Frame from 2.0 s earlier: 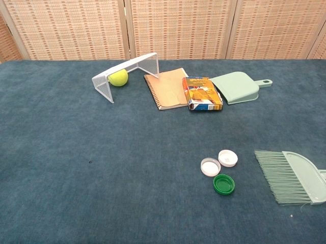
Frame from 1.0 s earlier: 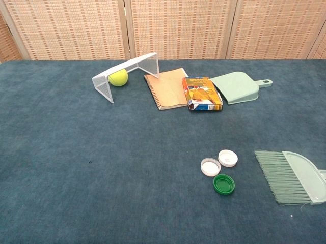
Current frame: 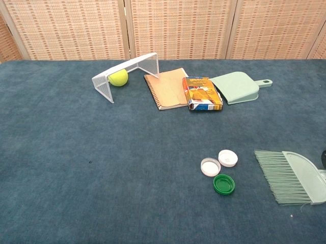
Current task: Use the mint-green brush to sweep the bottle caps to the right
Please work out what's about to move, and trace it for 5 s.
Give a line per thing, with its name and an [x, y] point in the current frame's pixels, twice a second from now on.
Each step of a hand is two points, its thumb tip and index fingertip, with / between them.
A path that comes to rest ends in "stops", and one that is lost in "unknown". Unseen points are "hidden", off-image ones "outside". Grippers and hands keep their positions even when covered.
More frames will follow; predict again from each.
mint-green brush: [303, 177] [304, 179] [300, 175] [312, 165] [299, 142] [227, 144] [179, 162] [218, 151] [248, 144] [288, 134] [319, 122]
translucent white bottle cap: [210, 167] [210, 167] [210, 167] [210, 167] [210, 167] hidden [210, 167] hidden [220, 160] [214, 143] [213, 143]
green bottle cap: [224, 185] [224, 185] [224, 185] [224, 185] [224, 185] [224, 185] [224, 185] [224, 185] [253, 186] stops
right robot hand: [325, 180]/[325, 148] [325, 181]/[325, 150] [325, 177]/[325, 147] outside [325, 129]/[325, 69] [280, 110]/[243, 55] [229, 124]/[180, 81] [259, 119]/[214, 82] [285, 114]/[245, 81] [315, 106]/[287, 77] [325, 99]/[315, 70]

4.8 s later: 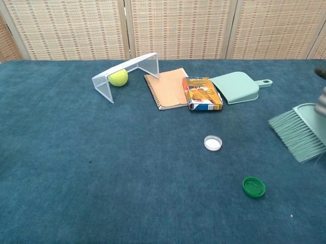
mint-green brush: [315, 126] [325, 116] [311, 101] [264, 160] [264, 167] [290, 158] [316, 142] [325, 125] [305, 104] [225, 129] [211, 139]
green bottle cap: [254, 187] [254, 187] [254, 187] hidden hidden hidden hidden hidden [325, 143] hidden [325, 143]
right robot hand: [325, 99]/[315, 70] outside [325, 84]/[325, 33] [312, 128]/[259, 86] [306, 135]/[251, 98] [320, 127]/[272, 94] outside outside [325, 79]/[318, 35] [269, 100]/[234, 65] [255, 108]/[215, 79]

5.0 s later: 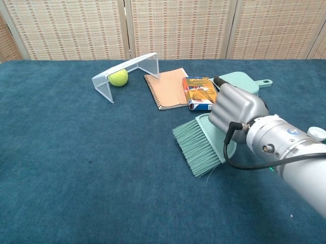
mint-green brush: [211, 139] [230, 133] [288, 123] [312, 108] [273, 108] [244, 113] [248, 114] [272, 112] [301, 108] [305, 104] [261, 115]
right robot hand: [255, 108]/[215, 79] [265, 104]/[229, 77] [309, 94]/[285, 68] [325, 81]/[319, 49] [302, 79]/[277, 47] [280, 79]/[236, 56] [279, 80]/[234, 62] [303, 77]/[255, 63] [325, 71]/[287, 58] [325, 78]/[311, 48] [298, 108]/[286, 62]

